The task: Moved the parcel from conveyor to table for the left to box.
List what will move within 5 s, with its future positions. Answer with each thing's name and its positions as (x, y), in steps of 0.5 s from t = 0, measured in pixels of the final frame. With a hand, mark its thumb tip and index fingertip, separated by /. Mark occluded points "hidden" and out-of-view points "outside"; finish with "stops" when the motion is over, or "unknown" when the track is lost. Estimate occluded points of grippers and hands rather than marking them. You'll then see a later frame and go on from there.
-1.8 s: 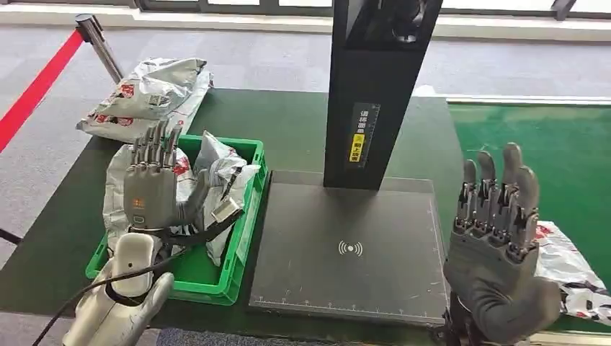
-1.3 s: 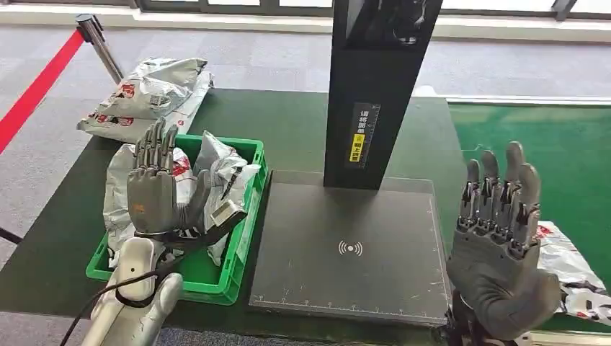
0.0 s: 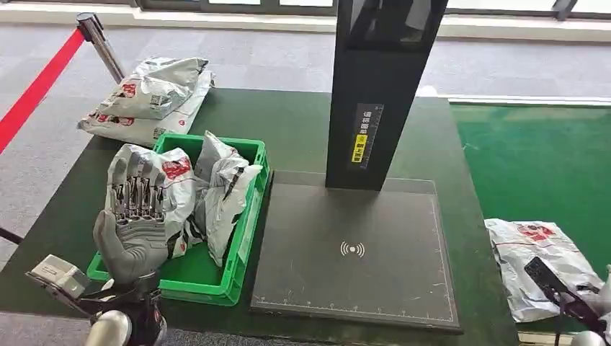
white plastic parcel with red and black print: (542, 269) (535, 267) (528, 262) (528, 209) (528, 159) (490, 164) (367, 203) (351, 214) (334, 225) stops
left robot hand: (102, 214)/(119, 162) (105, 215)/(121, 163) (108, 215)/(125, 163) (108, 210)/(124, 159) (108, 205)/(122, 154) (113, 197)/(126, 148) (132, 186)/(146, 139) (131, 195)/(145, 147) (131, 205)/(144, 155) (225, 207)/(225, 150) (302, 211)/(292, 151)
right robot hand: (584, 290)/(610, 263) (557, 287)/(584, 266) (529, 276)/(555, 259) (535, 254)/(559, 227) (545, 240)/(569, 203) (510, 235)/(533, 198) (394, 218)/(410, 193) (390, 216)/(395, 188) (387, 214)/(379, 183) (502, 268)/(508, 194) (587, 309)/(610, 201)

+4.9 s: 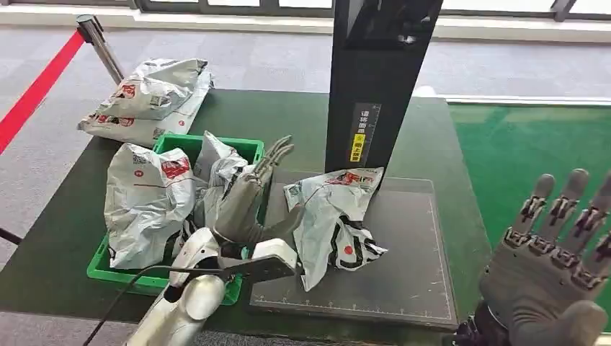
white plastic parcel with red and black print: (334, 225) (334, 226) (333, 227) (314, 219) (266, 196) (218, 174) (165, 154) (145, 146) (161, 147) (142, 142) (138, 143)
left robot hand: (300, 208)/(290, 146) (311, 219)/(302, 172) (323, 230)/(313, 197) (312, 234)/(298, 207) (270, 227)/(244, 193) (228, 220)/(190, 180) (187, 202)/(139, 164) (174, 181)/(129, 152) (180, 179)/(144, 149) (161, 175)/(115, 143) (156, 172)/(108, 142)
right robot hand: (594, 312)/(610, 203) (560, 298)/(604, 196) (526, 285)/(597, 189) (509, 279)/(595, 186) (519, 283)/(601, 189) (529, 287)/(607, 192) (534, 291)/(610, 196) (519, 290)/(600, 198) (497, 284)/(580, 195) (490, 276)/(571, 190) (487, 272)/(568, 189)

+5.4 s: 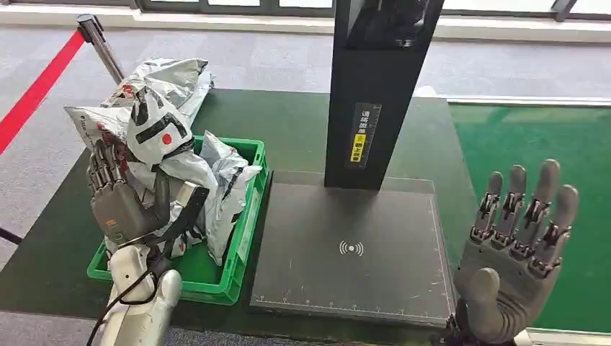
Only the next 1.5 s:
white plastic parcel with red and black print: (143, 145) (160, 133) (168, 142) (173, 150)
left robot hand: (159, 171)/(114, 143) (167, 149)/(129, 111) (162, 146)/(125, 106) (166, 149)/(131, 106)

